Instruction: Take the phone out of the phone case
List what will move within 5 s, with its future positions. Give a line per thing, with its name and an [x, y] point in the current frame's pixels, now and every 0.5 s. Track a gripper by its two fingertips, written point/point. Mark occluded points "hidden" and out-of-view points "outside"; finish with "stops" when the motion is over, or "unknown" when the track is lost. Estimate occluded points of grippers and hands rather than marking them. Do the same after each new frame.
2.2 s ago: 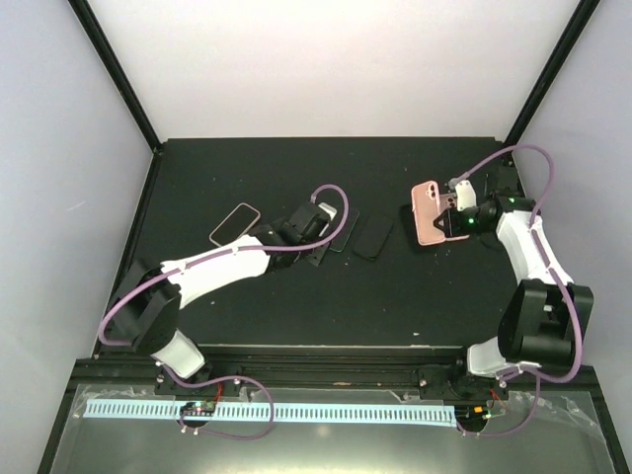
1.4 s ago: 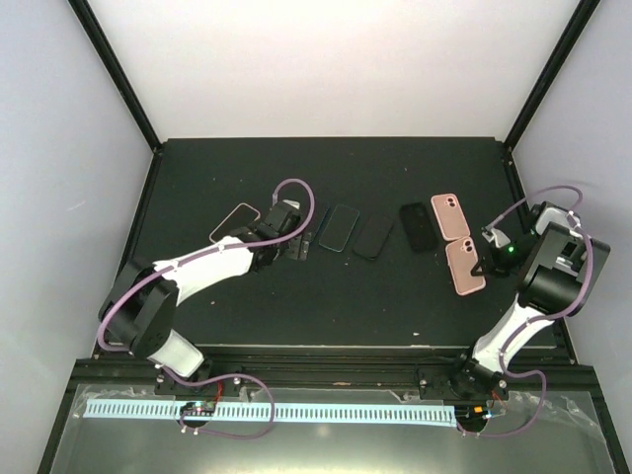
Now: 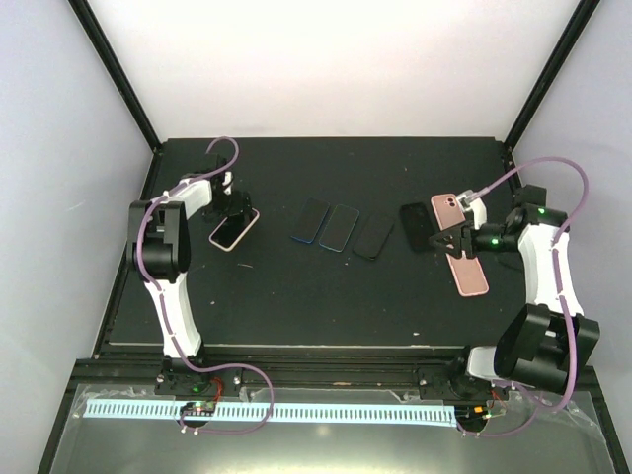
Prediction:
cream phone case: [234, 227] [235, 231] [242, 259] [240, 267] [240, 268] [240, 268] [240, 268] [239, 269] [243, 266] [265, 240] [278, 222]
blue phone with black screen: [234, 227] [235, 231] [242, 259] [240, 267] [240, 268] [240, 268] [240, 268] [239, 269] [243, 266] [265, 240] [278, 222]
left gripper: [247, 214]/[228, 219] [254, 219]/[236, 224] [289, 252]/[268, 252] [272, 255]/[236, 266] [260, 243]/[218, 267] [255, 242]/[213, 268] [253, 243]/[212, 269] [251, 247]/[213, 271] [253, 248]/[222, 267] [269, 225]/[254, 240] [280, 209]/[275, 221]
right gripper: [429, 239]/[434, 247] [423, 238]/[429, 246] [422, 240]/[428, 248] [422, 240]/[428, 248] [422, 240]/[428, 248] [422, 241]/[428, 249] [422, 242]/[428, 250] [415, 246]/[421, 254] [385, 247]/[393, 256] [339, 229]/[347, 241] [298, 219]/[306, 233]

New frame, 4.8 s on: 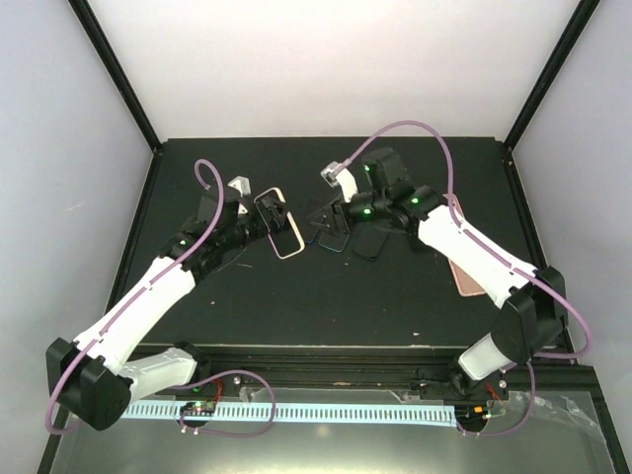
cream phone case: [279, 223] [276, 219] [295, 209] [346, 201] [360, 214] [356, 223] [355, 226] [355, 228] [352, 232] [341, 249] [337, 258]
blue phone with black screen: [279, 223] [276, 219] [295, 209] [346, 201] [360, 214] [356, 223] [355, 226] [355, 228] [352, 232] [341, 249] [337, 258]
left gripper: [280, 210]/[275, 222] [278, 206]/[274, 218] [279, 197]/[274, 212] [294, 195]/[290, 214] [325, 220]/[320, 232] [340, 223]/[336, 232] [344, 222]/[339, 229] [347, 220]/[342, 227] [348, 222]/[342, 229] [339, 238]/[334, 243] [336, 246]/[331, 250]
right gripper: [308, 217]/[316, 231] [286, 218]/[295, 232] [306, 209]/[313, 221] [359, 205]/[363, 212] [371, 220]/[375, 226] [367, 229]/[371, 234] [366, 232]/[370, 237] [366, 233]/[371, 238] [369, 226]/[373, 238] [370, 246]/[372, 266] [363, 273]/[366, 292]

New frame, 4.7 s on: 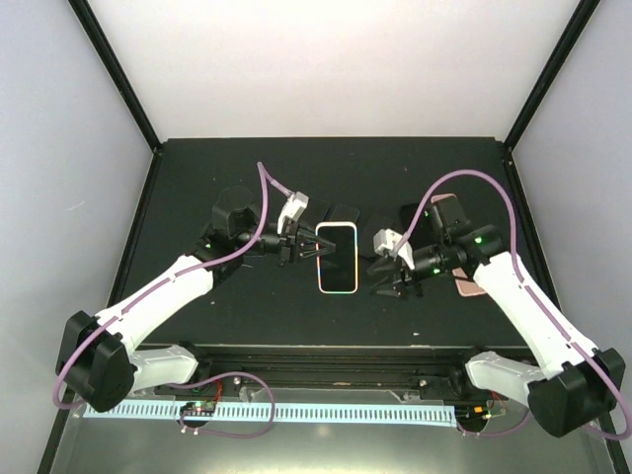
cream phone case: [337, 258] [338, 258] [337, 261] [335, 265] [333, 265] [332, 263] [331, 252] [330, 254] [332, 254] [337, 240] [348, 249]
blue phone with black screen: [337, 258] [338, 258] [337, 261] [335, 265] [333, 265] [332, 263] [331, 252] [330, 254] [332, 254] [336, 240] [347, 249]
left gripper: [336, 246]/[331, 250] [337, 246]/[332, 250] [336, 250]/[331, 253] [334, 252]/[329, 256] [332, 254]/[328, 257] [331, 251]/[326, 254] [329, 240]/[324, 245] [328, 242]/[323, 247] [330, 242]/[325, 247] [332, 227]/[327, 234] [328, 215]/[320, 235]
right gripper: [367, 271]/[370, 290] [359, 276]/[362, 294] [356, 286]/[358, 298] [352, 293]/[353, 301] [351, 294]/[352, 302] [348, 292]/[350, 299] [348, 282]/[350, 287] [348, 281]/[351, 285] [351, 273]/[353, 279] [357, 248]/[360, 259] [364, 258]/[366, 270]

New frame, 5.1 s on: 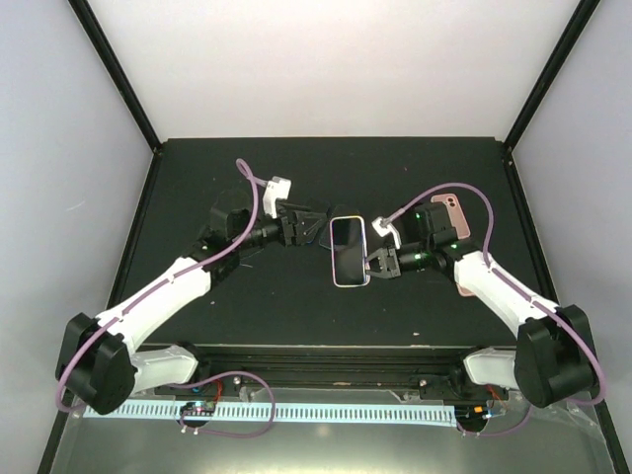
cream phone case: [350, 251] [362, 259] [362, 264] [359, 262] [358, 257] [359, 251] [363, 244] [375, 235] [383, 226] stops
blue phone with black screen: [349, 251] [361, 259] [361, 264] [358, 262] [356, 257] [350, 247] [338, 230] [305, 227] [280, 226] [271, 222] [270, 220]
left gripper: [327, 213]/[319, 235] [352, 261]/[347, 270] [370, 272]/[367, 282] [372, 270]/[366, 280] [365, 267]/[361, 275] [355, 257]/[353, 265] [339, 241]/[341, 246] [303, 238]/[308, 242] [281, 234]/[285, 238] [276, 229]/[279, 233] [275, 226]/[278, 230]
right gripper: [365, 260]/[366, 272] [374, 267]/[375, 277] [376, 270]/[377, 279] [374, 269]/[375, 278] [371, 264]/[372, 273] [369, 259]/[371, 267] [367, 256]/[371, 261] [377, 248]/[381, 254] [387, 240]/[391, 245] stops

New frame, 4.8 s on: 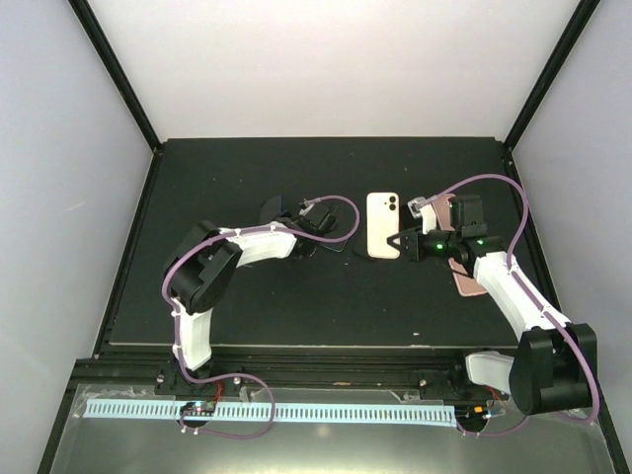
cream phone case: [383, 225] [386, 225] [404, 215] [420, 255] [430, 275] [434, 283] stops
left gripper: [275, 225]/[278, 230] [275, 226]/[278, 231] [279, 222]/[286, 243] [293, 247]/[287, 264] [294, 248]/[288, 271] [286, 245]/[280, 270] [277, 241]/[272, 266] [260, 233]/[256, 265] [250, 237]/[247, 271] [244, 239]/[242, 275] [240, 235]/[240, 272]
right gripper: [387, 239]/[391, 245] [389, 239]/[394, 245] [409, 228]/[414, 234] [429, 265]/[434, 268] [439, 283]/[443, 284] [440, 289]/[445, 291] [454, 264]/[461, 268] [450, 230]/[461, 239] [430, 232]/[440, 256] [421, 231]/[428, 267] [428, 222]/[432, 260]

